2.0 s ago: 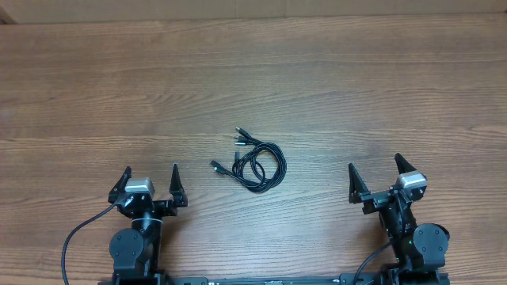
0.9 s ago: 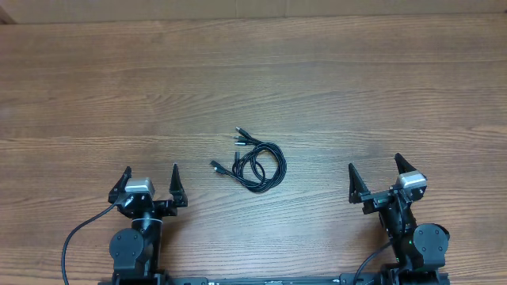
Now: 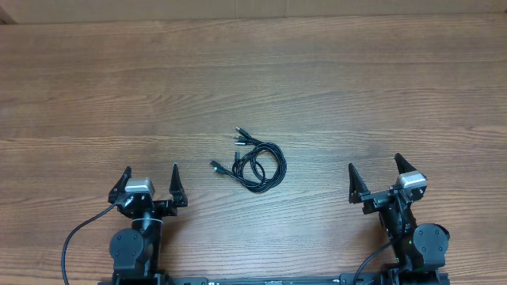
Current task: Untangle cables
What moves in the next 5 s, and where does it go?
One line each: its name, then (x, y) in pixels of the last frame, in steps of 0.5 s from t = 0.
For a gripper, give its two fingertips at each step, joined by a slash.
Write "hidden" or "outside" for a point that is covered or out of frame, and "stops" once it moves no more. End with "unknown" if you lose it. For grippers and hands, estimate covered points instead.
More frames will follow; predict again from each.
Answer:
robot's left gripper: (132, 167)/(174, 166) (132, 167)/(174, 165) (137, 166)/(179, 166) (134, 151)/(180, 156) (157, 130)/(199, 142) (214, 133)/(248, 152) (235, 140)/(269, 154) (235, 146)/(267, 159) (240, 146)/(269, 158) (254, 151)/(256, 152) (257, 155)/(257, 156)

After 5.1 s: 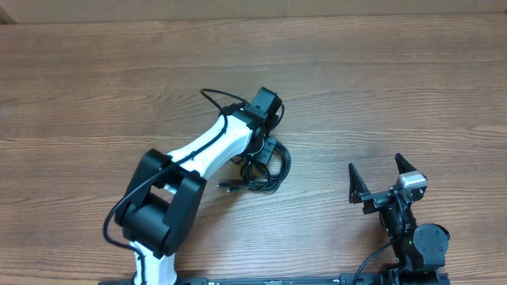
black cable bundle: (261, 165) (268, 149) (276, 132) (293, 124) (323, 128) (336, 128) (343, 134) (339, 129) (326, 117) (322, 122) (326, 140)
robot's left gripper: (257, 154)/(258, 154) (265, 124)/(265, 124) (269, 112)/(269, 112) (275, 100)/(275, 100) (313, 109)/(314, 109) (326, 110)/(326, 110) (338, 120)/(338, 120) (335, 110)/(335, 110) (309, 87)/(309, 87) (301, 90)/(302, 90) (321, 117)/(321, 117)
robot's right gripper: (353, 164)/(395, 155) (353, 164)/(395, 155) (352, 164)/(391, 156) (357, 178)/(394, 170) (322, 176)/(341, 153) (320, 152)/(343, 147) (331, 141)/(347, 140) (335, 151)/(335, 151) (322, 162)/(322, 162) (325, 156)/(353, 160) (342, 137)/(354, 138)

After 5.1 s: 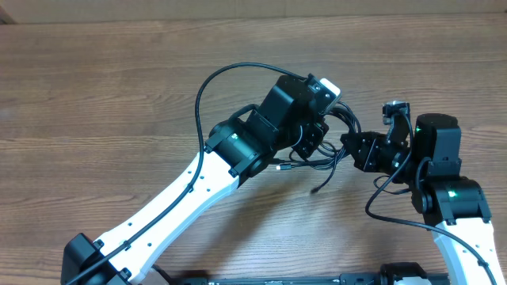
black cable bundle: (326, 144) (343, 147) (340, 145) (362, 121) (368, 93) (364, 86) (360, 85) (346, 108) (332, 131) (321, 145) (317, 147)
robot's left gripper: (322, 120)/(322, 120) (285, 105)/(322, 131) (307, 137)/(328, 175) (290, 131)/(319, 157) (303, 99)/(339, 118) (306, 80)/(343, 95) (222, 88)/(260, 98) (289, 97)/(312, 137) (323, 118)/(329, 167) (328, 129)/(326, 163) (323, 151)/(323, 151)
robot's right gripper: (346, 138)/(347, 138) (362, 149)/(362, 149) (357, 150)/(357, 150) (374, 130)/(374, 130) (385, 114)/(385, 114) (380, 111)/(380, 111) (380, 111)/(380, 111) (377, 134)/(377, 134) (361, 151)/(361, 151) (345, 154)/(345, 154) (344, 152)/(344, 152)

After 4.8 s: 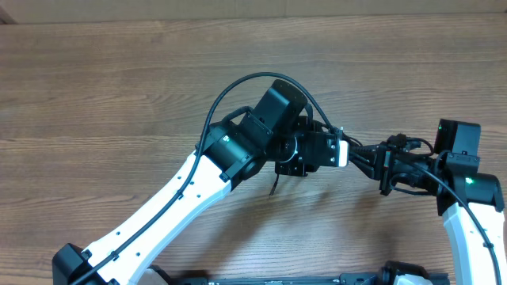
black cable bundle: (318, 146) (316, 148) (303, 136) (317, 144) (318, 137) (316, 136) (318, 142) (314, 148) (317, 123) (323, 127) (325, 123)
robot's left gripper: (325, 140)/(323, 159) (323, 150)/(323, 150) (303, 121)/(303, 122) (324, 133)/(324, 133) (313, 124)/(313, 124) (287, 142)/(287, 142) (295, 169)/(296, 170) (288, 158)/(289, 158) (285, 126)/(285, 126) (306, 121)/(306, 121) (311, 125)/(311, 125)
robot's right gripper: (343, 153)/(343, 153) (347, 136)/(345, 166) (347, 127)/(359, 149) (320, 144)/(329, 139) (318, 141)/(318, 141) (320, 122)/(320, 122) (339, 81)/(339, 81) (342, 90)/(350, 96) (332, 100)/(347, 112) (327, 106)/(337, 114) (330, 106)/(335, 111)

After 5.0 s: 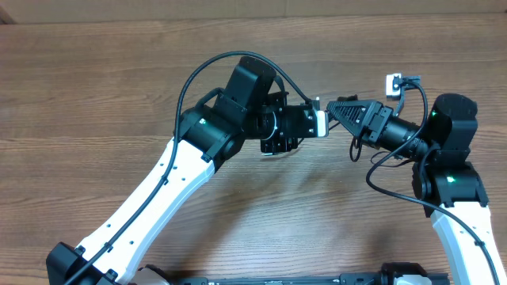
black cable bundle: (325, 123) (321, 116) (320, 116) (324, 111) (329, 111) (335, 118) (337, 134) (325, 118) (323, 94) (344, 110) (351, 122)
robot's left gripper: (311, 125)/(311, 125) (298, 116)/(298, 116) (302, 119)/(302, 119) (293, 131)/(293, 132) (287, 138)/(287, 138) (316, 140)/(316, 141) (304, 161)/(304, 161) (288, 114)/(289, 114) (305, 85)/(305, 85) (331, 106)/(331, 106) (340, 115)/(341, 115)
robot's right gripper: (330, 106)/(335, 111) (334, 104)/(337, 107) (334, 104)/(337, 107) (339, 90)/(339, 90) (349, 77)/(349, 77) (348, 82)/(348, 82) (353, 72)/(353, 72) (357, 98)/(357, 109) (347, 107)/(352, 120) (337, 122)/(349, 111) (339, 122)/(342, 119)

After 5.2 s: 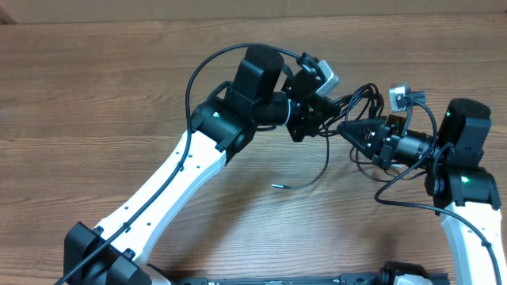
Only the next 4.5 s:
black cable bundle: (350, 125) (349, 137) (356, 172) (354, 170) (339, 174) (320, 148) (320, 124) (326, 129) (332, 134) (337, 138)
robot's left gripper: (338, 109)/(338, 109) (332, 113)/(333, 113) (347, 157)/(347, 157) (333, 170)/(333, 170) (324, 161)/(324, 161) (295, 109)/(295, 109) (312, 99)/(312, 99) (332, 109)/(332, 109) (340, 113)/(340, 113) (341, 114)/(342, 114)
robot's right gripper: (338, 128)/(339, 127) (337, 133)/(337, 133) (341, 117)/(341, 117) (354, 91)/(355, 91) (377, 93)/(379, 95) (368, 106)/(378, 118) (341, 114)/(345, 112) stops

